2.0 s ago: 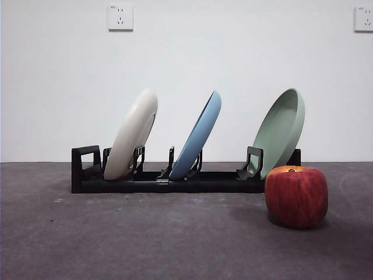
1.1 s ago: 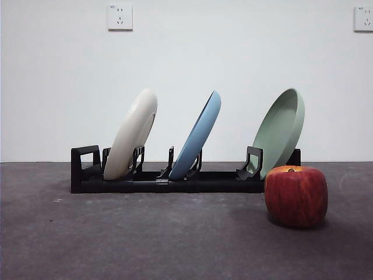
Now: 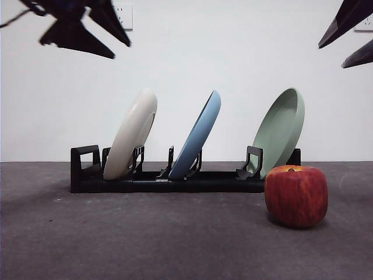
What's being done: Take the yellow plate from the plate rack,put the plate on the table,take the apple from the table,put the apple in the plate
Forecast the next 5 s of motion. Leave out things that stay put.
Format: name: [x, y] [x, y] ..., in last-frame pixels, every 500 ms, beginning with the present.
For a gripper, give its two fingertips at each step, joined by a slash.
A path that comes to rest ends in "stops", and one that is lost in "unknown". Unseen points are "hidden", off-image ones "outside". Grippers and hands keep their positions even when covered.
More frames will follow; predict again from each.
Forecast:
cream plate: [132, 134] [132, 134] [132, 129] [135, 44] [131, 28] [143, 151] [152, 206] [154, 215] stops
red apple: [296, 197] [296, 197] [296, 197] [296, 197] [296, 197] [296, 197] [296, 197] [296, 197] [296, 197] [296, 197] [288, 179]
left gripper: [114, 57]/[130, 45] [135, 104]/[155, 98] [149, 90]/[156, 91] outside outside [187, 137]/[193, 143] [191, 200]/[206, 214] [189, 204]/[216, 226] outside outside outside
right gripper: [319, 47]/[342, 66] [319, 47]/[342, 67] [319, 48]/[342, 67] [319, 48]/[343, 68] [319, 49]/[343, 68] [320, 49]/[343, 68] [320, 47]/[343, 66] [308, 34]/[343, 58] [280, 60]/[332, 81] [259, 167]/[316, 166] [253, 193]/[311, 184]

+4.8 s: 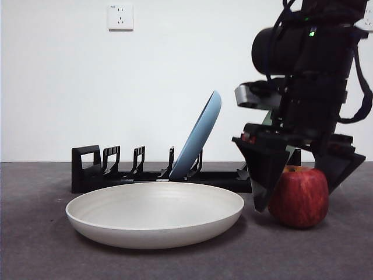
red apple: [296, 197] [274, 149] [231, 109] [171, 150] [168, 191] [166, 192] [160, 192] stops
left gripper: outside outside outside outside outside outside outside outside [68, 12]/[71, 8] outside [9, 59]/[12, 54]
right gripper: [259, 211]/[319, 201] [242, 163]/[297, 154] [201, 121]/[252, 114] [141, 163]/[191, 155] [137, 210]/[189, 197] [132, 204]/[189, 193] [134, 146]/[186, 151] [185, 50]/[217, 61] outside [329, 26]/[332, 30] [352, 42]/[353, 47]

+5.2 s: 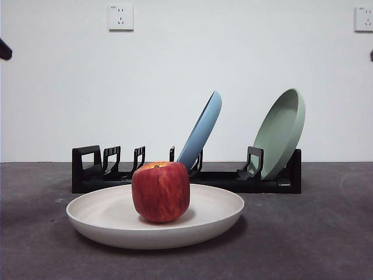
left gripper: [9, 59]/[12, 54] [2, 76]/[4, 71] outside outside outside outside outside outside outside outside outside
right gripper: [371, 55]/[372, 61] [370, 62]/[371, 65] [370, 64]/[371, 66] [370, 64]/[371, 66] [370, 64]/[371, 67] [370, 65]/[371, 68] outside outside outside outside outside

